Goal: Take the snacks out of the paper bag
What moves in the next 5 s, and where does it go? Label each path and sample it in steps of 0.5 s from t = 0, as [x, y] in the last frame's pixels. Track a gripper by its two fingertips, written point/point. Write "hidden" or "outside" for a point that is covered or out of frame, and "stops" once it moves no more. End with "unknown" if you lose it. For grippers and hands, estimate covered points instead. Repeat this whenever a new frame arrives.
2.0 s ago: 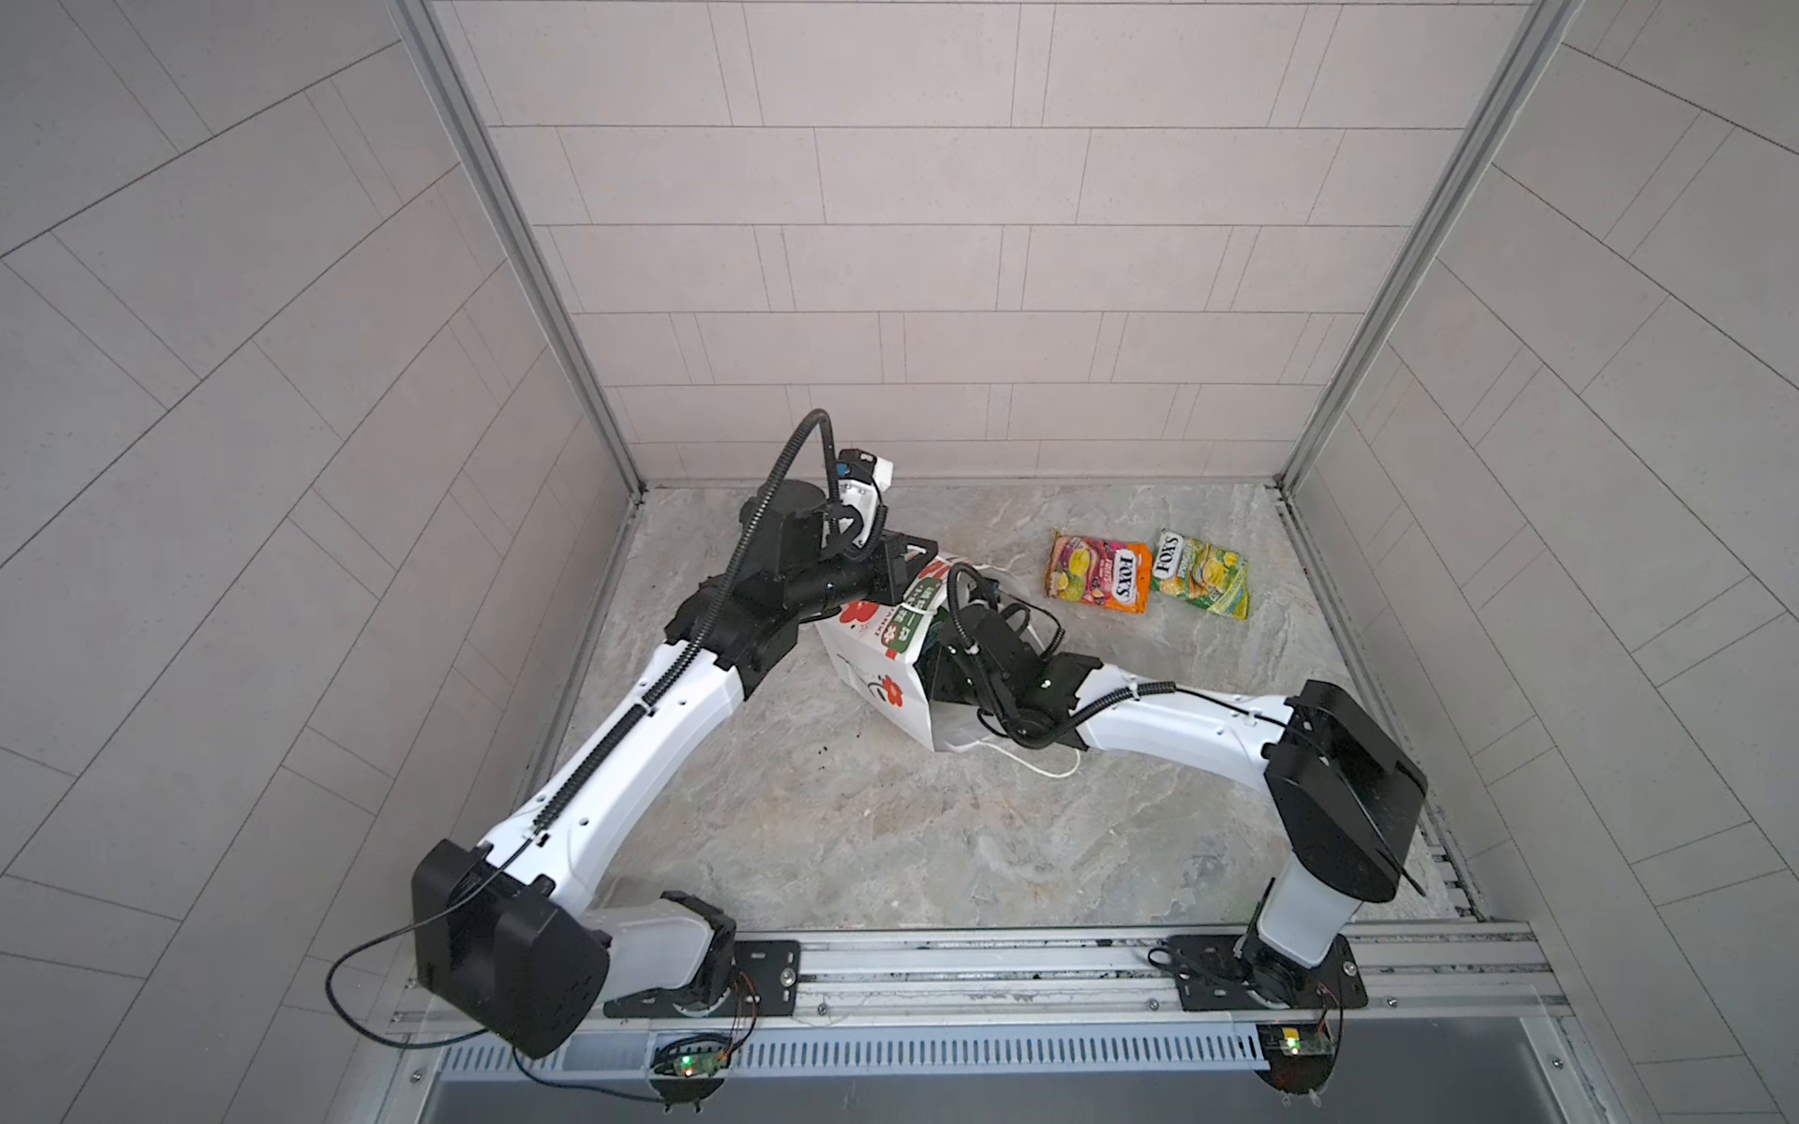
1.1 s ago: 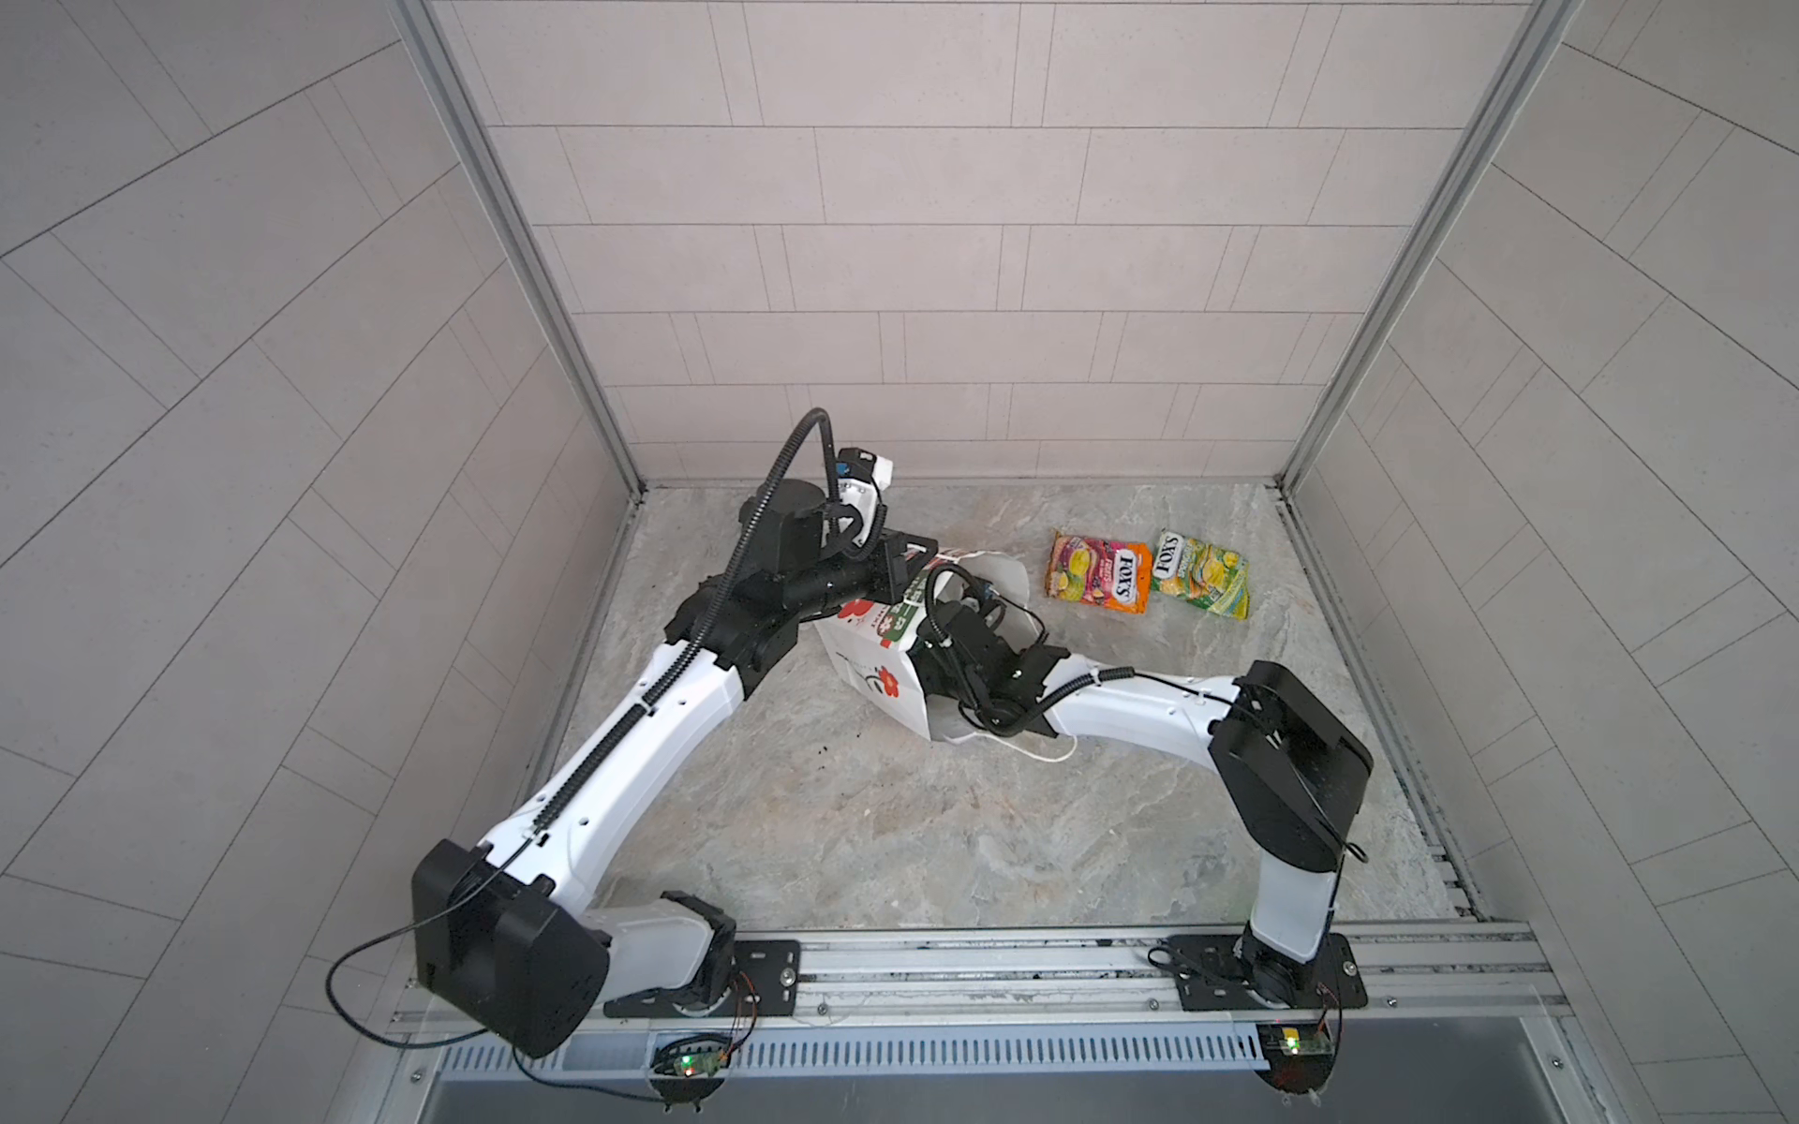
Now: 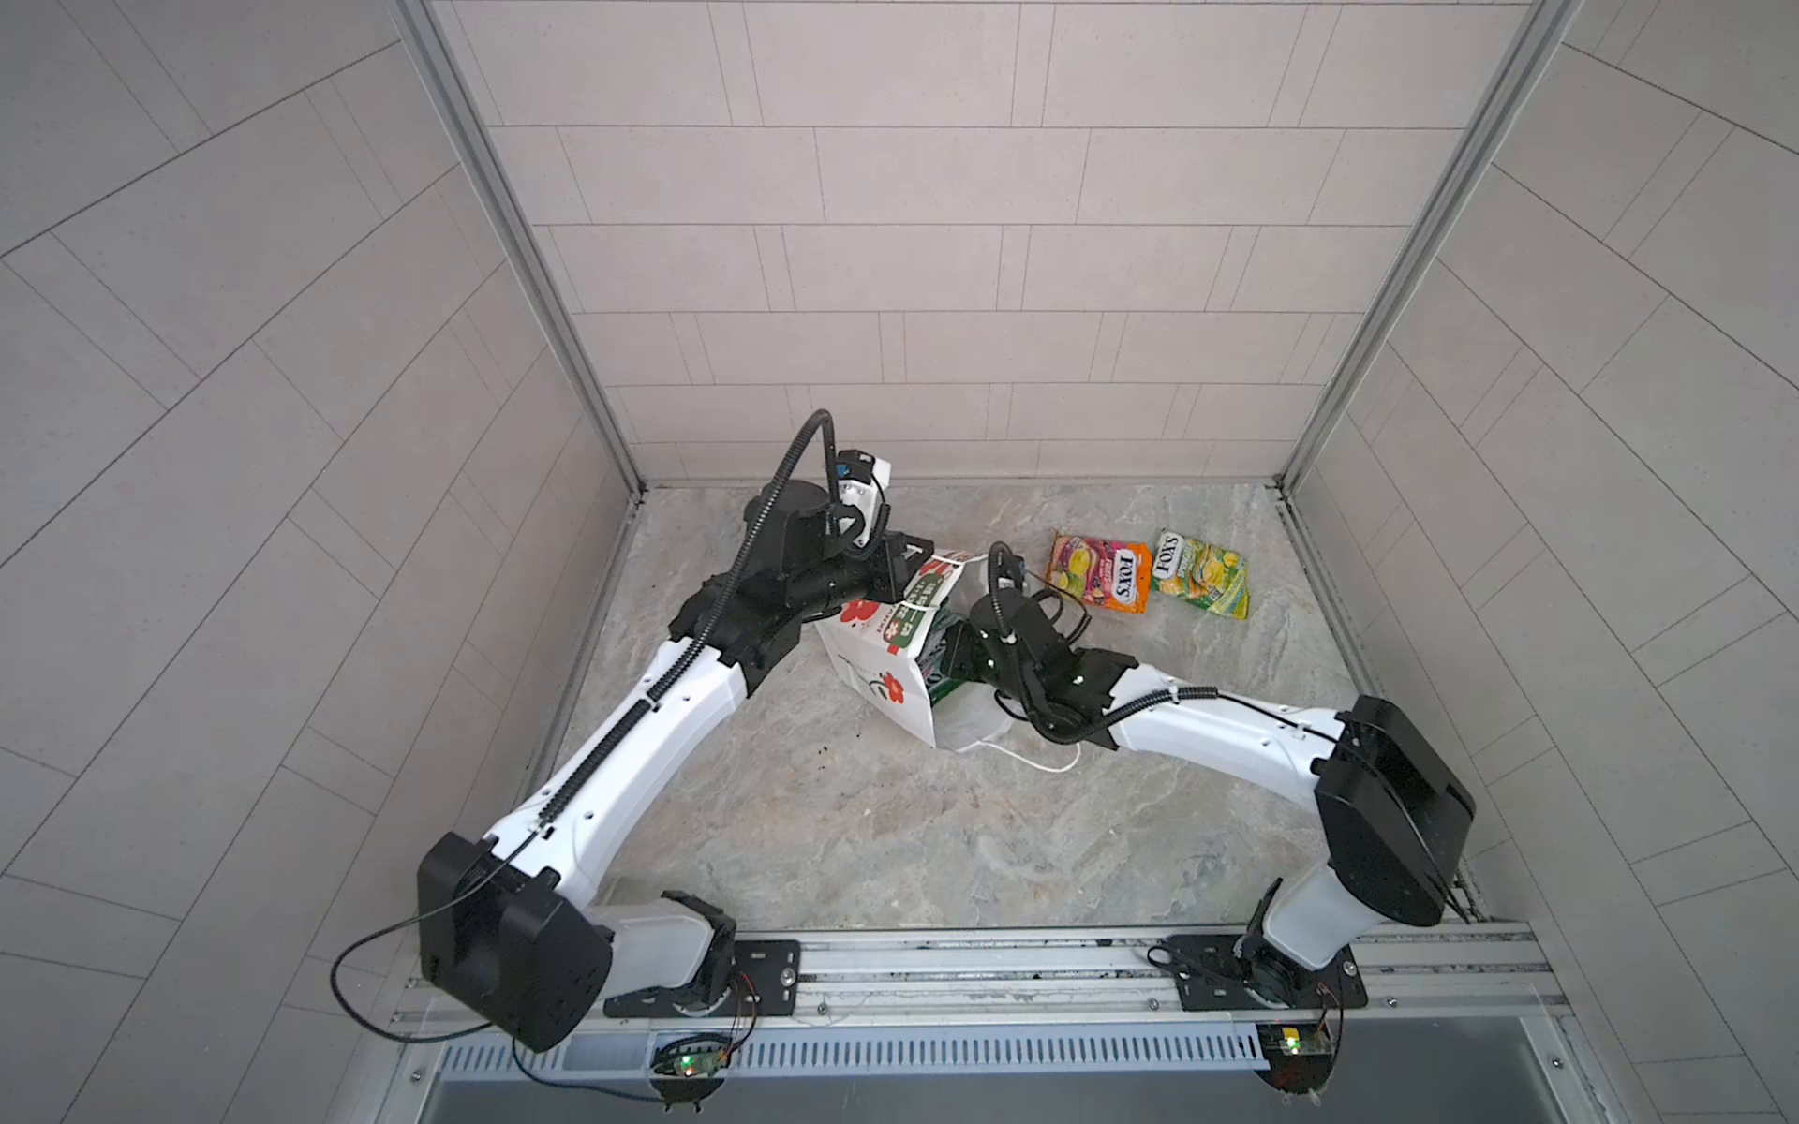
teal candy packet: [942, 646] [970, 641] [1002, 629] [1102, 608] [1118, 653] [1086, 665] [1072, 659] [1082, 667] [1099, 669] stops
right gripper: [942, 635]/[942, 646] [979, 618]/[979, 627] [1019, 588]/[1019, 597] [1113, 573]/[1113, 581] [1129, 611]/[1129, 620] [1091, 622]/[1091, 631] [1090, 626]/[1090, 634] [1109, 636]/[1109, 644] [1131, 633]/[1133, 649] [1131, 623]/[1134, 642] [1069, 645]/[1072, 666]

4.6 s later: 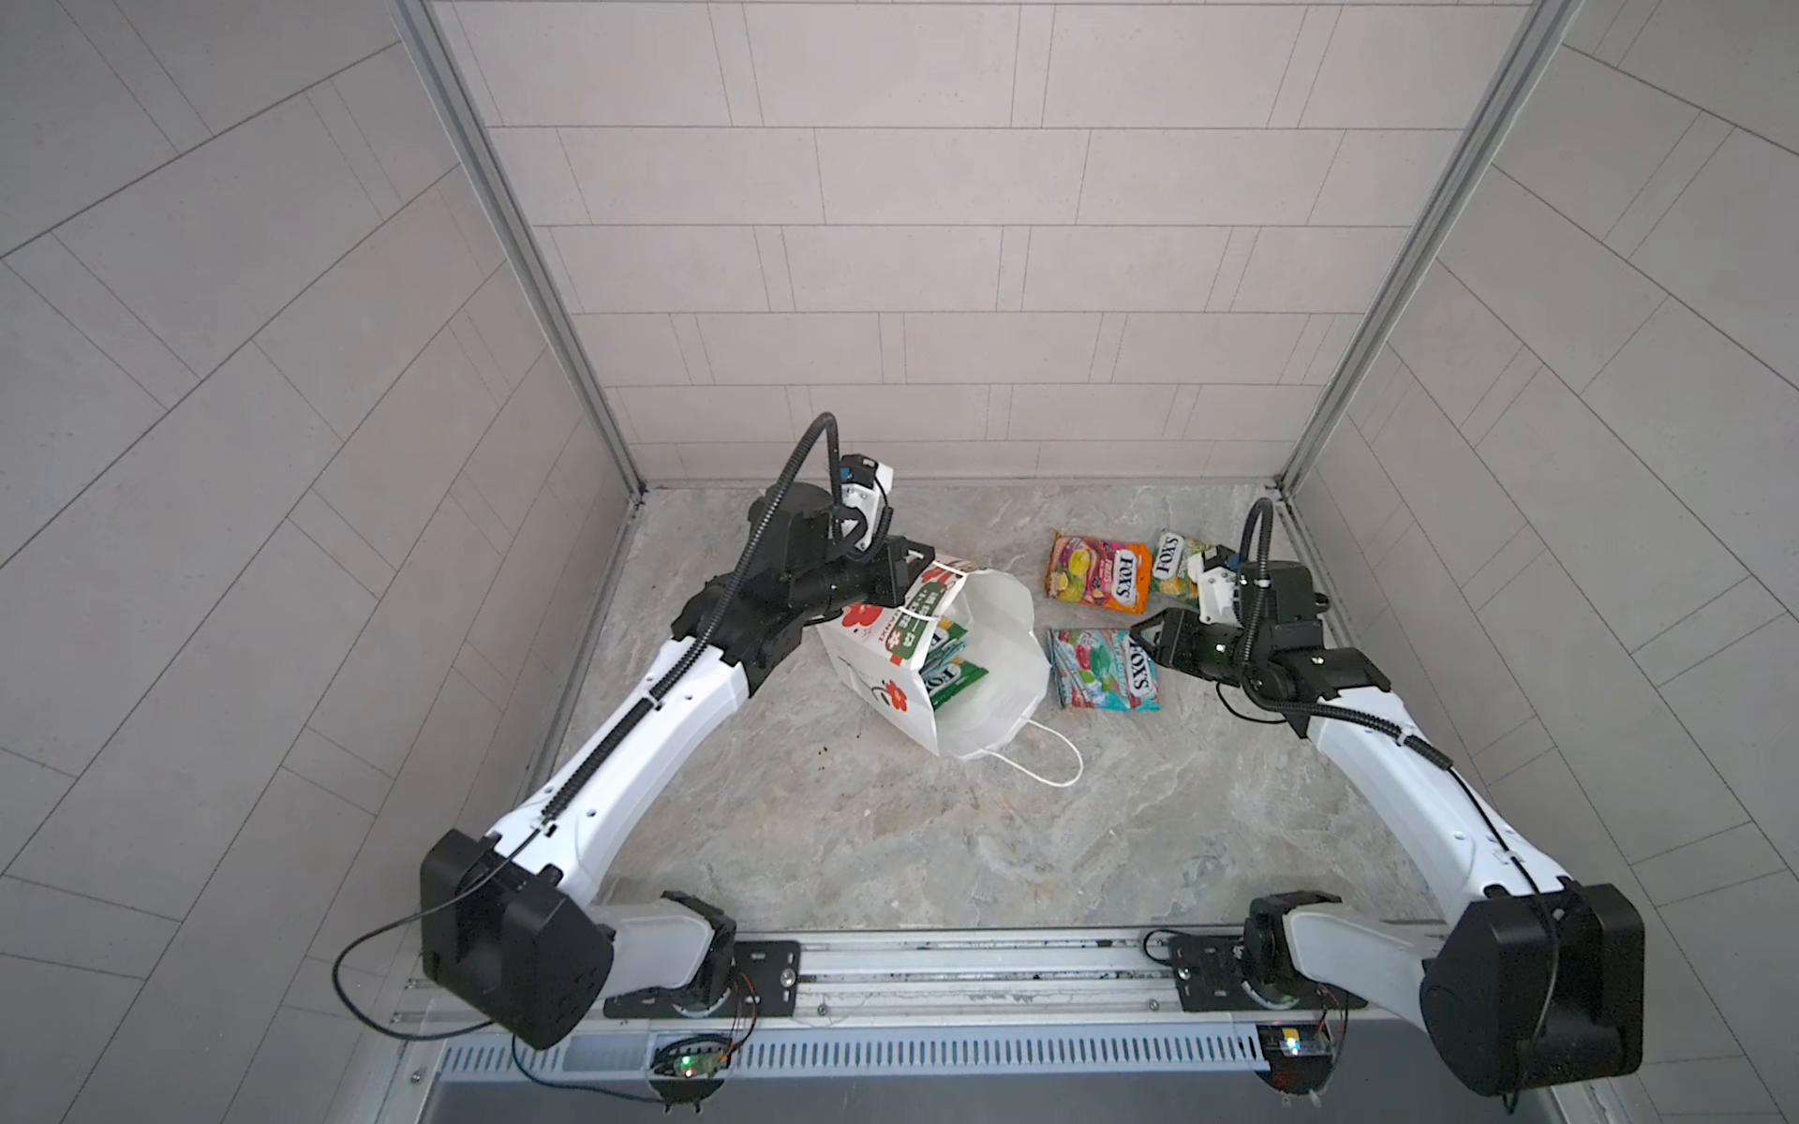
teal candy packet: [930, 649] [930, 649] [930, 649] [930, 649] hidden hidden hidden hidden hidden [954, 640] [987, 638]
right gripper: [1130, 621]/[1133, 641] [1054, 651]/[1057, 672] [978, 682]/[981, 704] [930, 674]/[932, 699] [912, 658]/[912, 684] [908, 655]/[908, 680] [906, 646]/[906, 669] [905, 639]/[905, 654] [918, 637]/[918, 648] [954, 634]/[954, 643] [981, 629]/[981, 638]

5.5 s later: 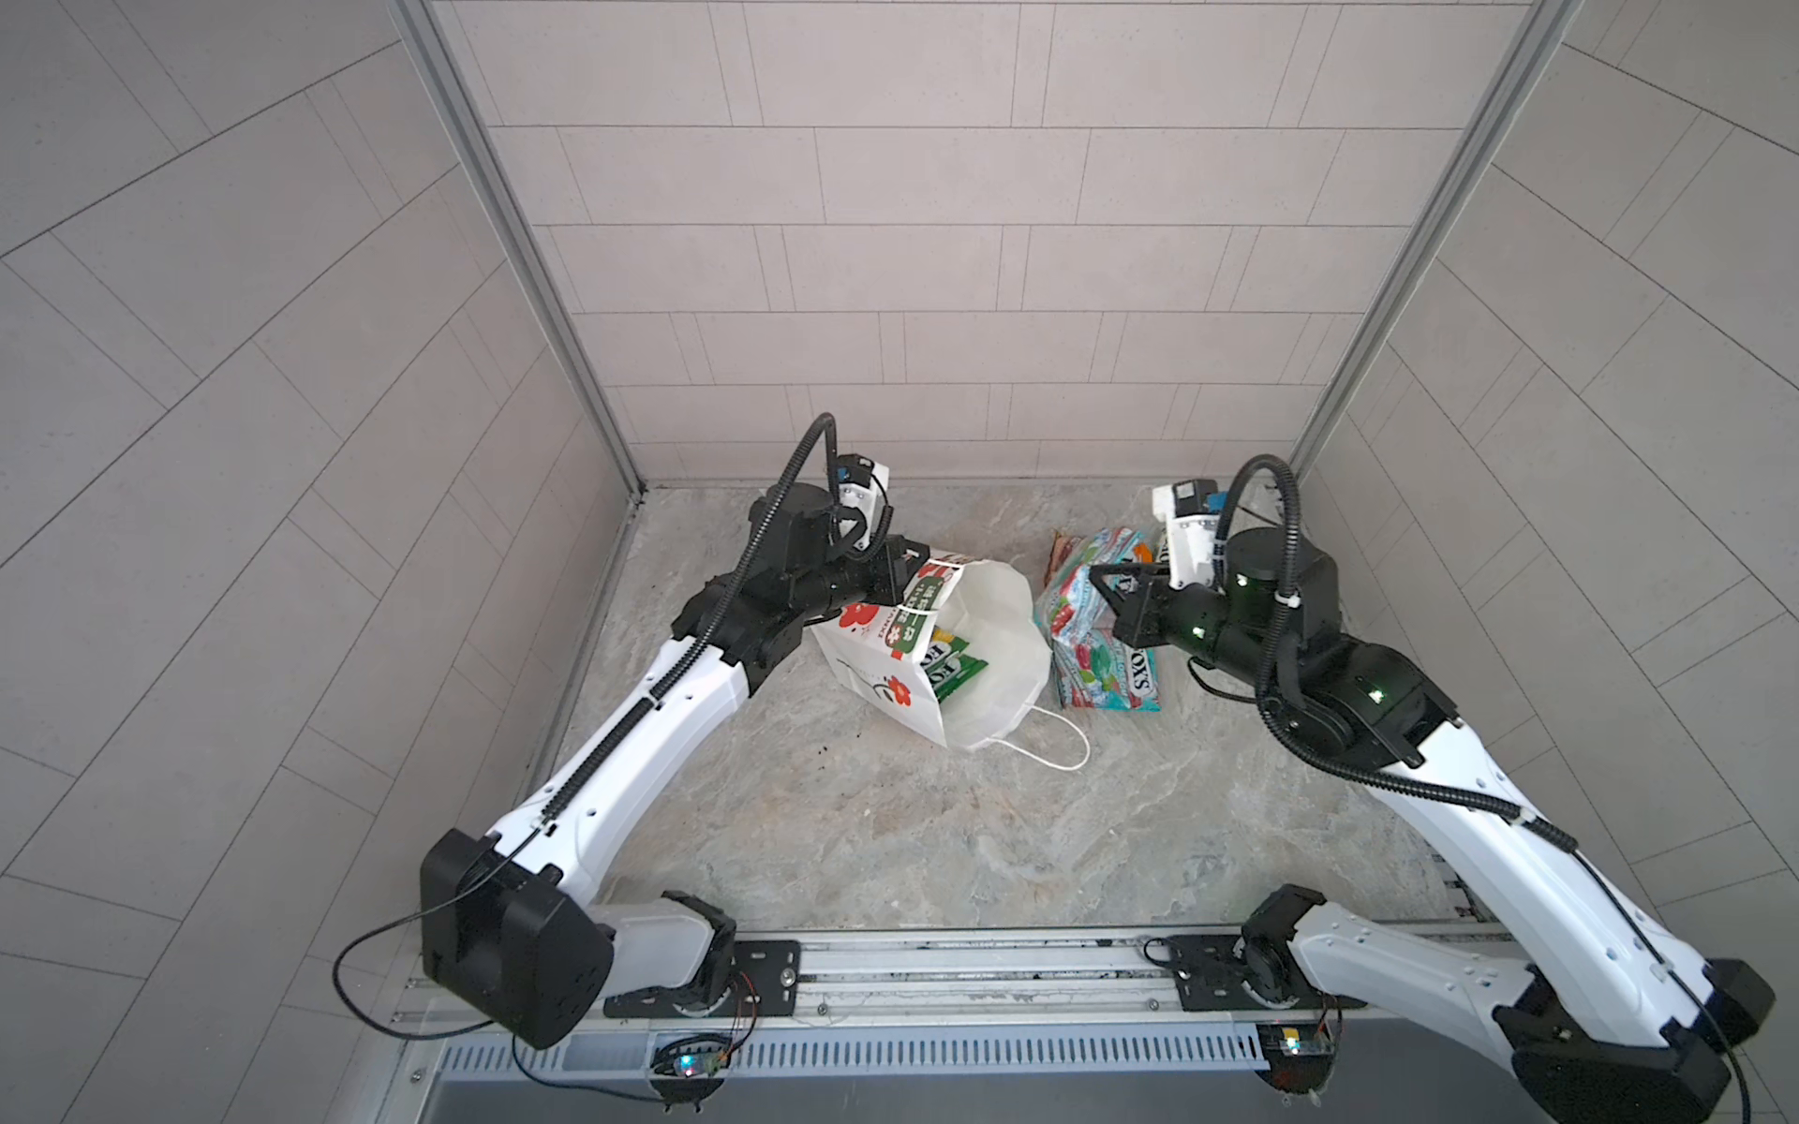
teal candy packet: [1085, 590] [1197, 641] [1202, 655] [1198, 657] [1205, 661] [1220, 673] stops
right gripper: [1088, 568]/[1088, 576] [1211, 610]/[1211, 618] [1214, 630]/[1214, 639] [1212, 635]/[1212, 643] [1228, 639]/[1228, 647] [1247, 628]/[1250, 645] [1224, 620]/[1227, 640] [1111, 653]/[1114, 670] [1009, 662]/[1011, 679] [952, 675]/[954, 694] [925, 666]/[928, 688]

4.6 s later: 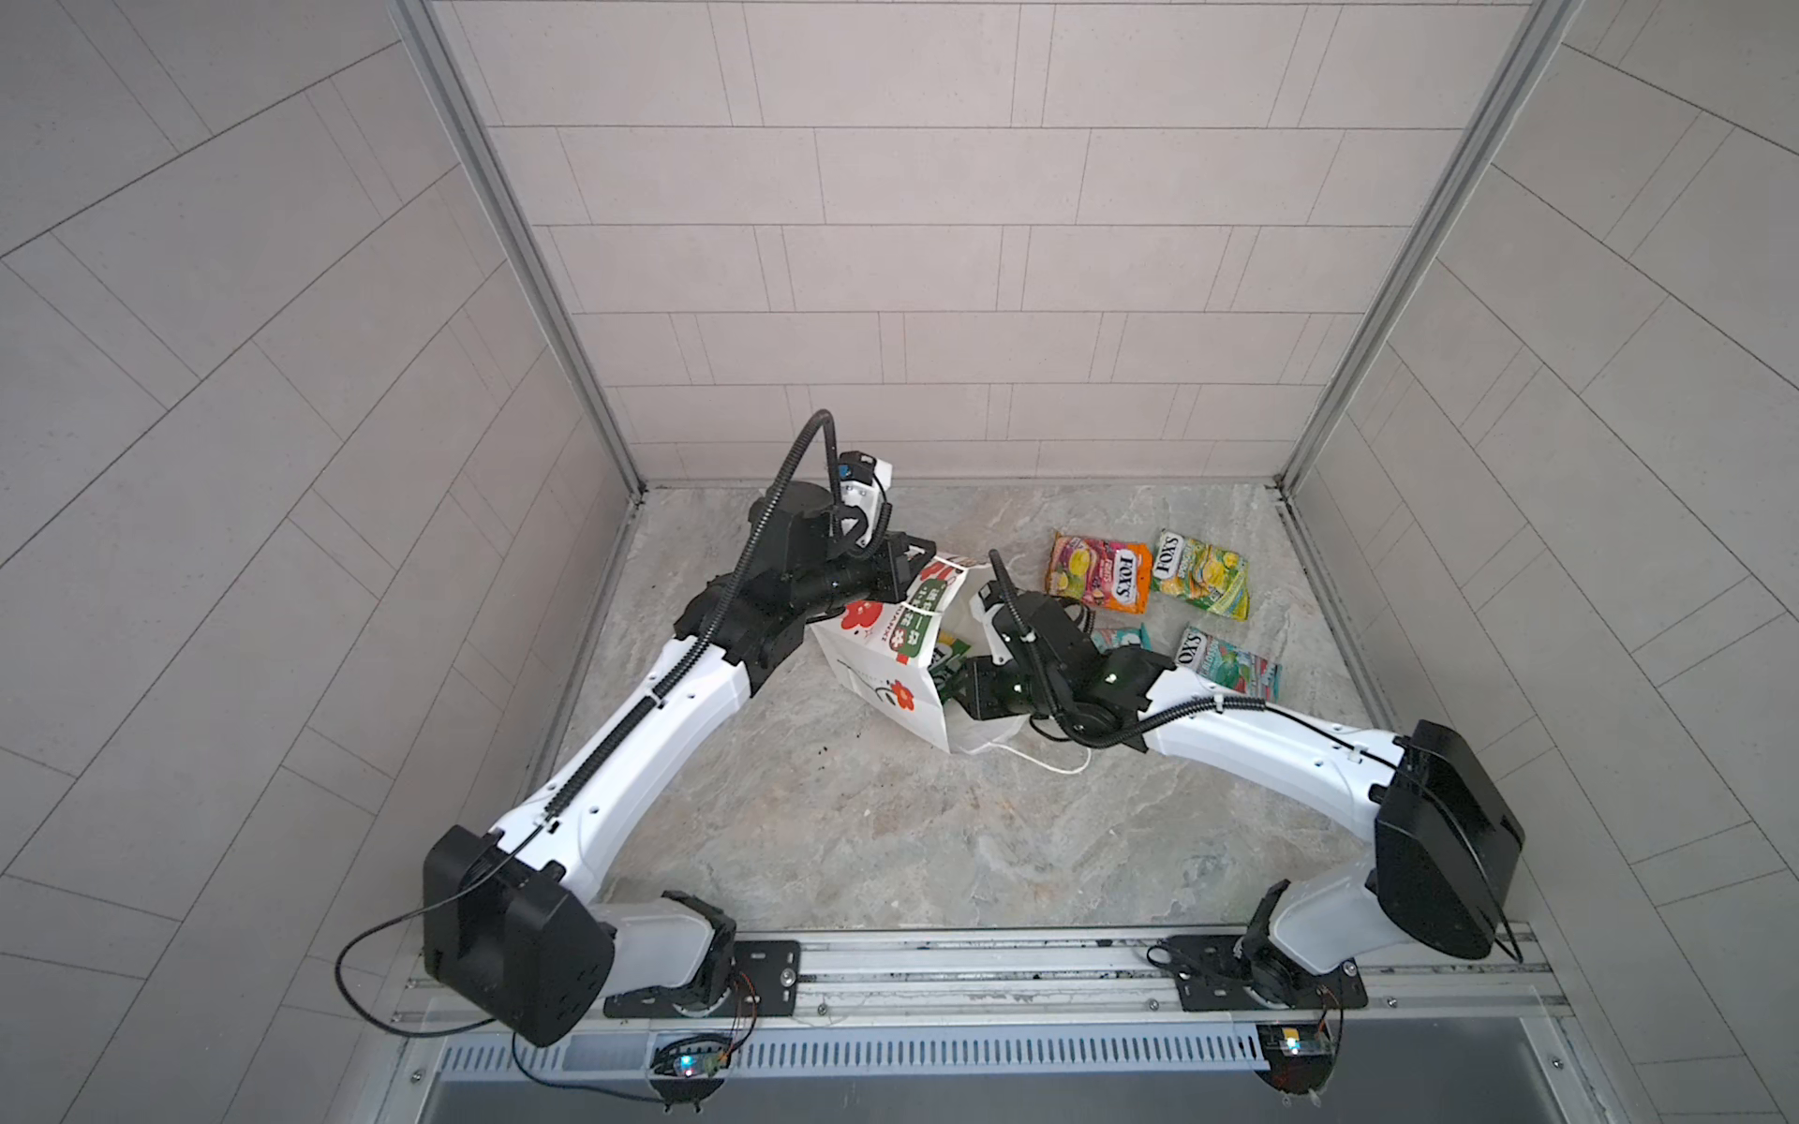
yellow-green candy packet: [939, 663] [939, 663] hidden hidden hidden [936, 643] [959, 646] [987, 641] [1009, 641] [1075, 641] [1143, 698]
right gripper: [942, 677]/[944, 697] [923, 664]/[925, 687] [914, 652]/[914, 677] [902, 643]/[902, 660] [919, 642]/[919, 655] [936, 641]/[936, 649] [970, 635]/[970, 643] [998, 624]/[998, 632] [1022, 614]/[1022, 622] [1092, 610]/[1092, 618] [1160, 662]/[1160, 670]

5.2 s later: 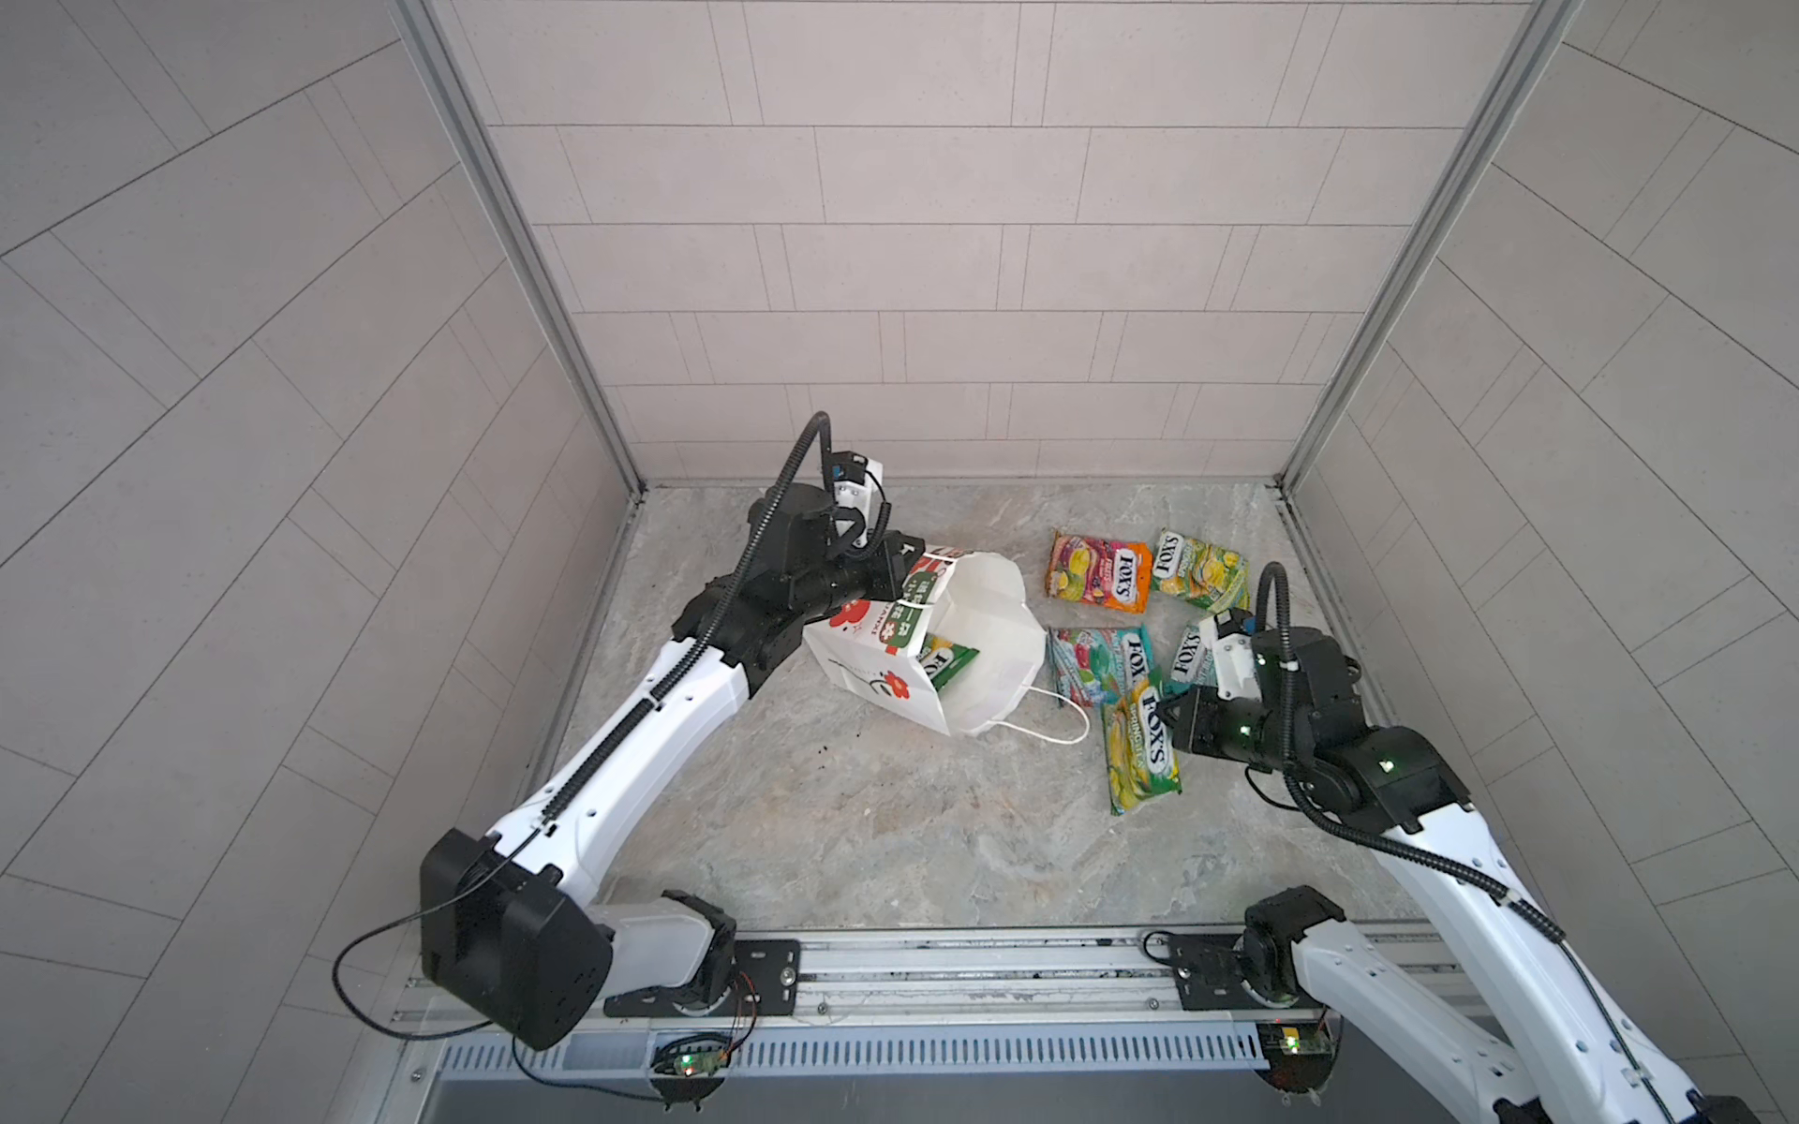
yellow-green candy packet: [1141, 747] [1112, 765] [1097, 781] [1113, 789] stops
right gripper: [1158, 702]/[1158, 711] [1139, 722]/[1139, 730] [1131, 741]/[1132, 750] [1135, 738]/[1139, 754] [1067, 712]/[1071, 732] [965, 693]/[968, 713] [941, 678]/[943, 701] [926, 672]/[928, 694] [909, 661]/[912, 684] [900, 650]/[900, 672] [902, 646]/[902, 658]

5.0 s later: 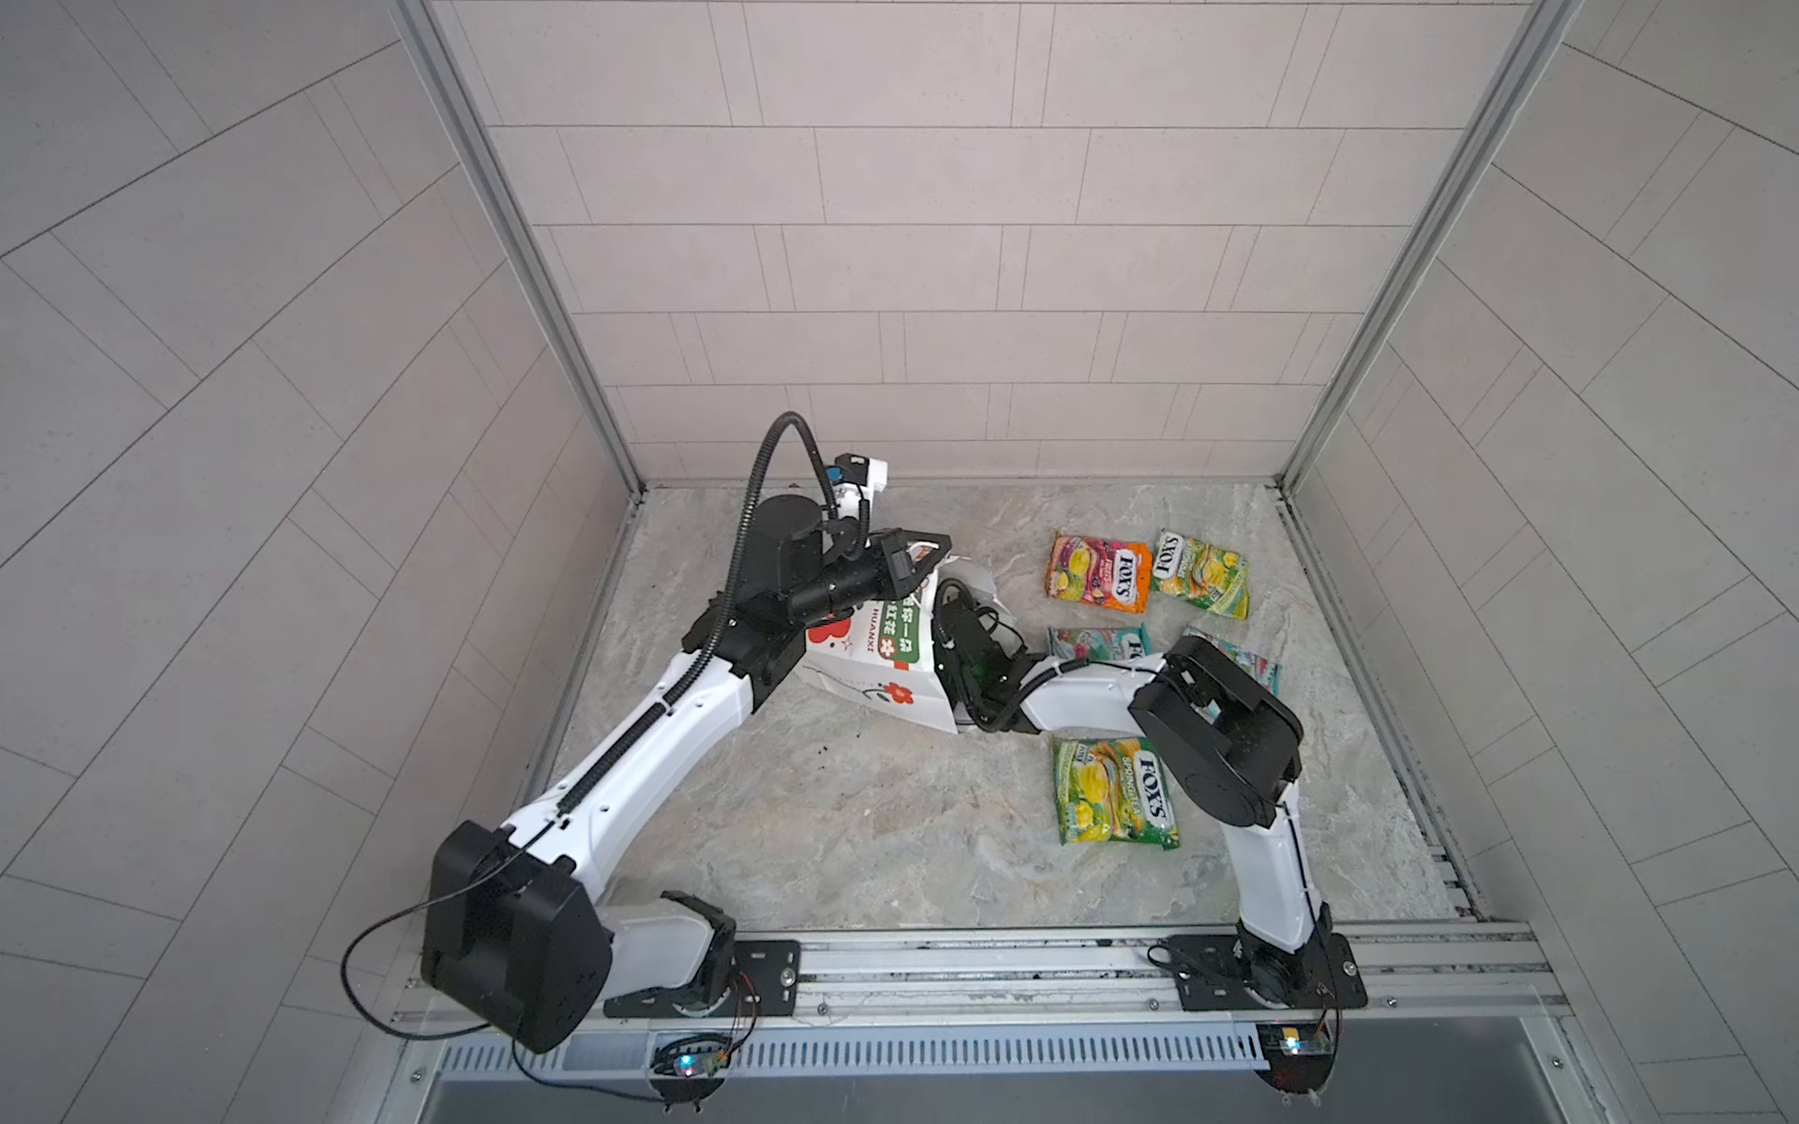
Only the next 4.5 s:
green candy packet: hidden hidden [959, 643] [976, 635] [1023, 610] [1146, 619] [1172, 661] [1093, 726] [1017, 764] [982, 782]
left gripper: [953, 537]/[953, 545] [937, 543]/[937, 552] [930, 547]/[930, 555] [926, 548]/[926, 556] [925, 548]/[925, 556] [921, 546]/[921, 554] [915, 544]/[915, 552] [900, 535]/[900, 543] stops
right gripper: [902, 646]/[902, 658] [916, 651]/[916, 662] [938, 643]/[938, 653] [968, 629]/[968, 637] [1012, 601]/[1012, 610] [1133, 611]/[1133, 619] [1162, 654]/[1162, 663] [1086, 715]/[1086, 724] [1011, 750]/[1011, 758] [992, 774]/[994, 782]

